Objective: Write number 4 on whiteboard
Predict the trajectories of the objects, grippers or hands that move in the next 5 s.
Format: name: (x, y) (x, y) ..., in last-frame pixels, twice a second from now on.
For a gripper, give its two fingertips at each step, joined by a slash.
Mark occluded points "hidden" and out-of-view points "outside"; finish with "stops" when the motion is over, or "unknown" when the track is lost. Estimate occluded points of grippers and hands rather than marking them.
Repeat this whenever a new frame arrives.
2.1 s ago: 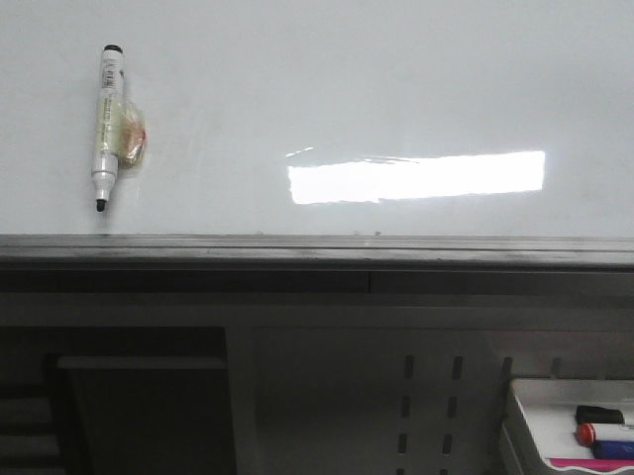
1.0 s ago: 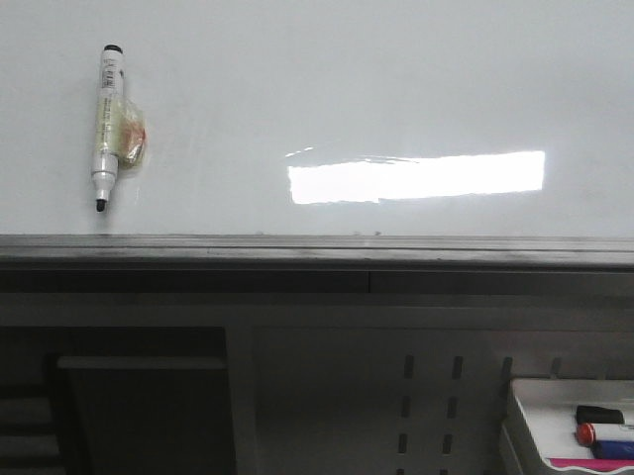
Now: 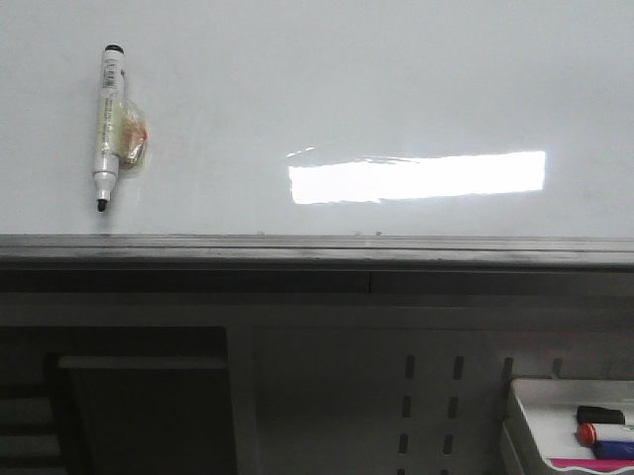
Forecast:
black-tipped marker with taped red magnet: (112, 129) (112, 129) (112, 129) (112, 129) (112, 129) (112, 129) (118, 130) (144, 108) (173, 61) (170, 57) (176, 63)
robot's left gripper: outside outside outside outside outside (58, 143)/(110, 149) (102, 183)/(115, 183) (138, 171)/(147, 178) (138, 114)/(143, 130) (140, 122)/(144, 140) (140, 126)/(144, 144)

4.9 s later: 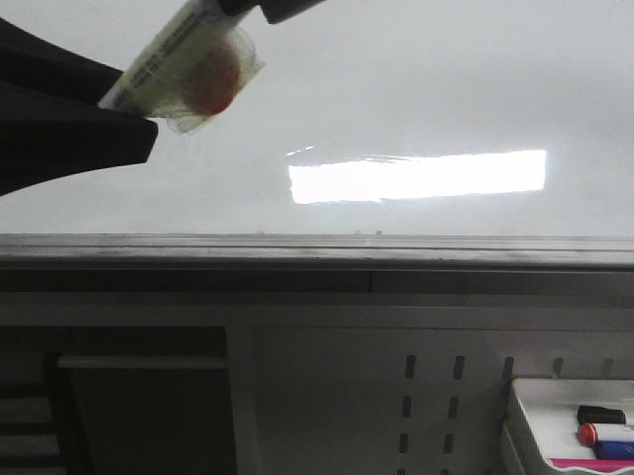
black-tipped marker with taped red magnet: (169, 65) (200, 56) (231, 46) (269, 45) (334, 74) (297, 32) (256, 142) (184, 142) (160, 132) (116, 124) (91, 135)
robot's left gripper: (140, 125)/(144, 144) (103, 74)/(129, 139) outside outside outside outside outside (87, 144)/(114, 201) (142, 178)/(148, 195) (112, 171)/(123, 177) (91, 207)/(104, 203)
robot's right gripper: outside outside outside (317, 23)/(330, 25) (411, 34)/(425, 35) outside (320, 104)/(333, 104) (257, 50)/(272, 51) (240, 40)/(255, 41) (250, 14)/(313, 17) outside

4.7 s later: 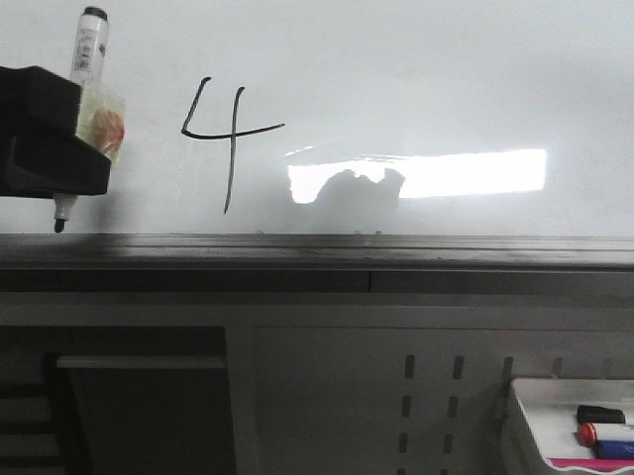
black-tipped marker with taped red magnet: (86, 120) (94, 145) (96, 151) stops
robot's left gripper: (89, 182)/(102, 180) (99, 203)/(112, 199) (78, 185)/(131, 170) outside outside outside outside outside stops

